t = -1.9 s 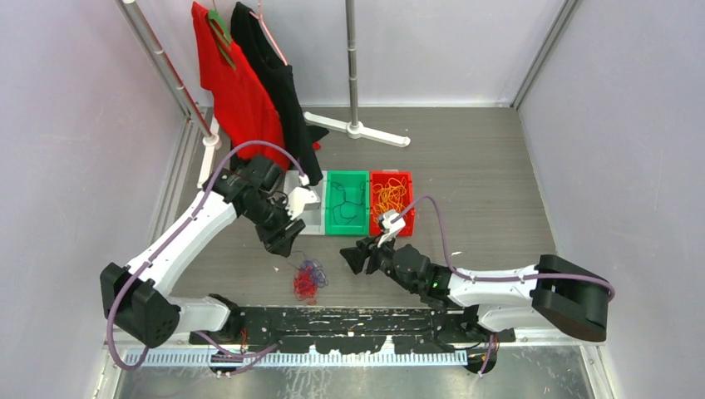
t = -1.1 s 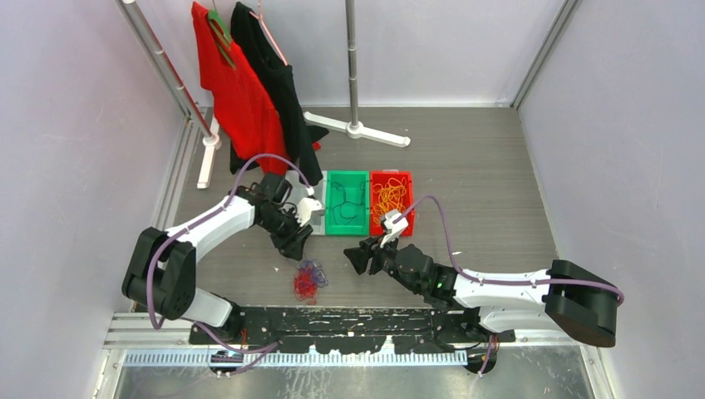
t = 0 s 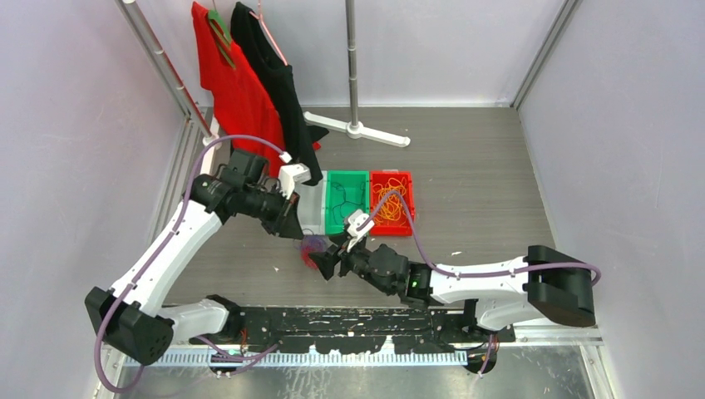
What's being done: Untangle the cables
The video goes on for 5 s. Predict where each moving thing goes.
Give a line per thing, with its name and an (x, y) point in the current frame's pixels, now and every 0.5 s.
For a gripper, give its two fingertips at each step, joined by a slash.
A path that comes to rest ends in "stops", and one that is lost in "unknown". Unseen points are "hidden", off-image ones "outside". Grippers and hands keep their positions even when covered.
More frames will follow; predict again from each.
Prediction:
purple cable: (314, 242) (309, 249) (307, 245) (311, 229) (311, 223) (307, 200) (303, 178) (287, 156) (238, 151) (201, 140) (194, 153)
purple cable: (315, 249) (308, 264) (302, 277) (309, 277) (315, 282) (327, 284) (340, 285) (351, 285) (352, 278) (354, 274) (360, 276)
red cable: (312, 256) (311, 269) (310, 280) (313, 275) (315, 279) (327, 282) (340, 285) (350, 287) (352, 283) (357, 281) (362, 281)
robot's left gripper: (303, 235)/(303, 236) (311, 242)/(311, 242) (319, 210)/(319, 211) (320, 200)/(320, 200) (323, 198)/(323, 199) (320, 171)/(320, 171) (292, 103)/(292, 104) (224, 48)/(225, 49) outside outside outside
robot's right gripper: (310, 251)/(329, 235) (306, 243)/(326, 228) (302, 252)/(321, 235) (322, 262)/(339, 242) (298, 247)/(315, 230) (293, 262)/(304, 249) (308, 270)/(319, 259) (336, 278)/(348, 267) (344, 276)/(359, 264) (348, 280)/(363, 267) (355, 280)/(371, 267)

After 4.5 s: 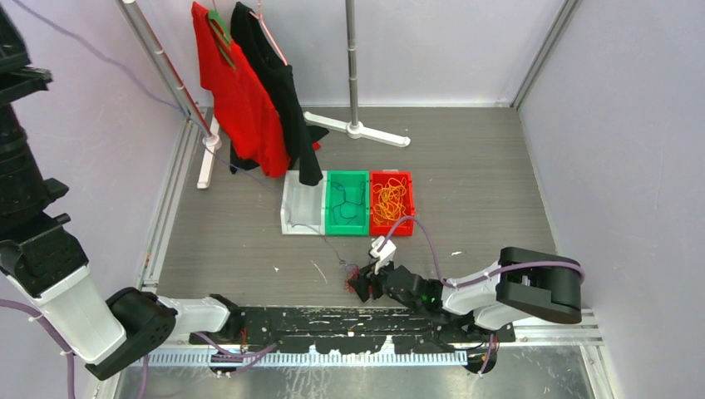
purple cable: (198, 139) (194, 154) (316, 233) (296, 258) (286, 266) (285, 266) (303, 247) (330, 216) (347, 200) stops
purple cable: (354, 273) (360, 277) (368, 279) stops
robot's left gripper: outside outside (283, 175)/(283, 176) (284, 235)/(286, 260) (310, 253)/(302, 279) (305, 265)/(304, 266) (329, 203)/(329, 204) (354, 181)/(354, 182) (359, 165)/(360, 166) (346, 179)/(347, 180) (336, 186)/(336, 187)
robot's right gripper: (349, 280)/(364, 268) (355, 279)/(372, 267) (362, 269)/(367, 265) (363, 269)/(369, 264) (367, 264)/(373, 260) (376, 256)/(382, 252) (386, 247)/(390, 245) (390, 245)/(393, 243) (394, 243)/(398, 241) stops

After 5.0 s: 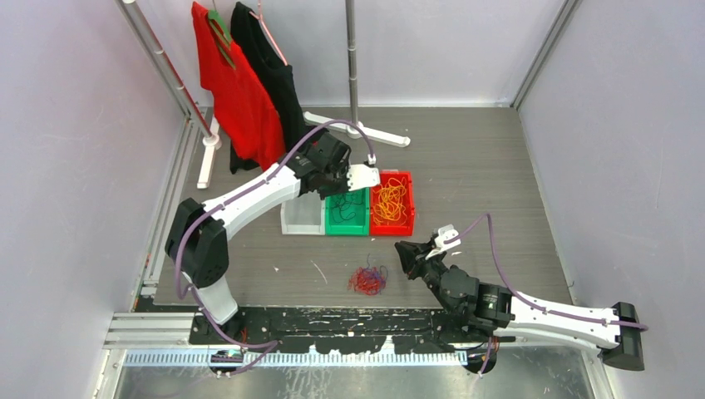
purple cable: (372, 277) (372, 277) (372, 277) (372, 277) (372, 277) (372, 277) (373, 275) (372, 269) (362, 260) (340, 267) (351, 270)
red cable: (367, 282) (367, 282) (367, 282) (367, 282) (367, 282) (367, 282) (367, 279) (365, 271) (359, 261) (340, 263) (353, 270)
robot's left gripper: (336, 187)/(336, 188) (345, 199)/(345, 199) (352, 179)/(359, 204) (347, 179)/(356, 206) (351, 251)/(353, 274) (368, 260)/(370, 268) (371, 267)/(372, 268) (366, 233)/(366, 233) (357, 237)/(358, 238) (350, 248)/(350, 248) (347, 251)/(347, 251)
robot's right gripper: (396, 244)/(399, 242) (396, 244)/(400, 243) (399, 242)/(402, 241) (395, 245)/(401, 243) (393, 253)/(400, 250) (397, 254)/(403, 252) (397, 254)/(403, 252) (396, 253)/(402, 252) (366, 255)/(383, 243) (343, 251)/(358, 237) (324, 255)/(336, 240)

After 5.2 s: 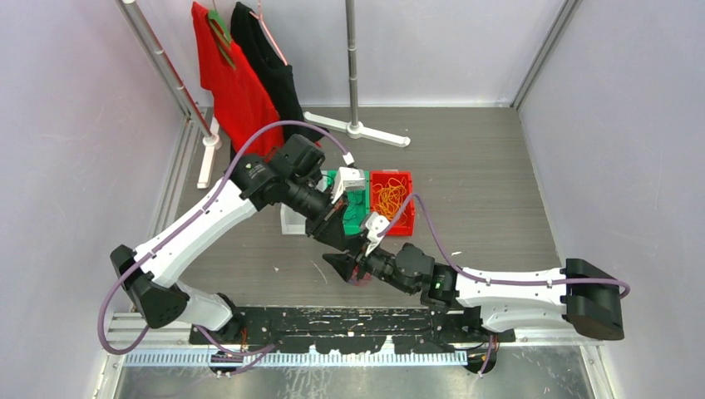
purple cable: (356, 271) (324, 259) (333, 268) (344, 246) (338, 211) (296, 173) (279, 182) (305, 229) (332, 277) (339, 268) (343, 256)
red cable: (358, 272) (322, 254) (335, 264) (350, 275) (361, 278) stops
robot's left gripper: (347, 247)/(347, 248) (348, 240)/(348, 241) (352, 236)/(352, 236) (349, 203)/(349, 204) (323, 138)/(324, 139) (209, 41)/(210, 41) (232, 84)/(233, 85) (294, 231)/(295, 235) (313, 240)/(313, 272) (341, 247)/(343, 276) (338, 247)/(338, 248)
robot's right gripper: (324, 254)/(335, 239) (326, 249)/(335, 238) (325, 250)/(333, 241) (348, 264)/(355, 258) (352, 272)/(360, 266) (354, 276)/(363, 270) (355, 276)/(368, 266) (360, 269)/(363, 266) (357, 270)/(358, 268) (345, 263)/(347, 261) (348, 262)/(350, 260)

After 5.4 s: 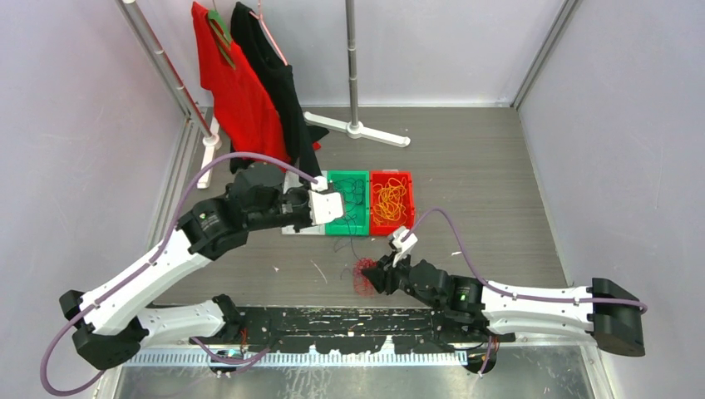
purple cable: (347, 245) (341, 242) (341, 220) (342, 199) (346, 195) (348, 195) (348, 199) (348, 202) stops
robot's left gripper: (336, 205)/(336, 206) (330, 217)/(330, 218) (328, 190)/(328, 192) (338, 136)/(338, 137) (348, 137)/(349, 138) (359, 133)/(359, 134) (351, 146)/(352, 147) (343, 174)/(343, 175) (352, 179)/(352, 180) (341, 196)/(341, 196) (345, 169)/(350, 192)
robot's right gripper: (362, 271)/(369, 265) (344, 261)/(359, 244) (326, 248)/(344, 231) (339, 256)/(356, 241) (360, 258)/(373, 251) (376, 254)/(386, 251) (381, 253)/(389, 250) (384, 252)/(392, 250) (384, 252)/(393, 250) (384, 250)/(394, 247) (372, 261)/(390, 253)

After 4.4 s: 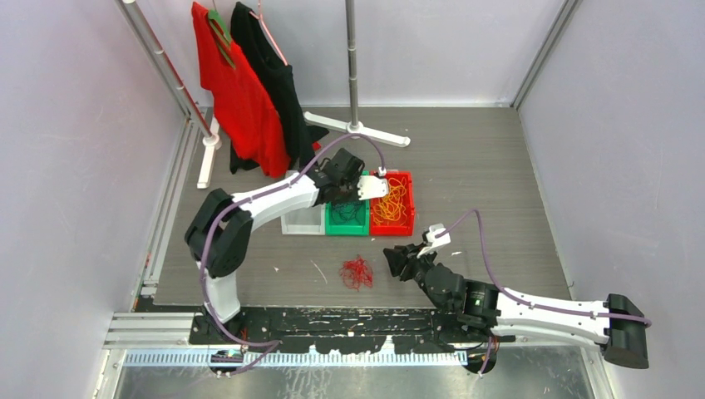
red cable: (356, 272) (356, 272) (355, 272) (355, 272) (355, 272) (348, 269) (350, 268) (341, 270) (326, 267) stops
robot's left gripper: (342, 192)/(342, 193) (346, 174)/(351, 191) (332, 191)/(337, 219) (331, 235)/(334, 254) (353, 250)/(355, 263) (350, 254)/(350, 255) (340, 256)/(340, 257) (340, 235)/(340, 235) (328, 214)/(328, 215) (324, 219)/(324, 219) (322, 212)/(322, 213)
robot's right gripper: (385, 250)/(394, 247) (376, 257)/(392, 251) (359, 275)/(374, 265) (362, 265)/(362, 265) (365, 267)/(370, 264) (360, 270)/(376, 259) (339, 255)/(355, 243) (338, 254)/(355, 243) (354, 258)/(372, 248) (313, 236)/(330, 215) (310, 240)/(318, 232)

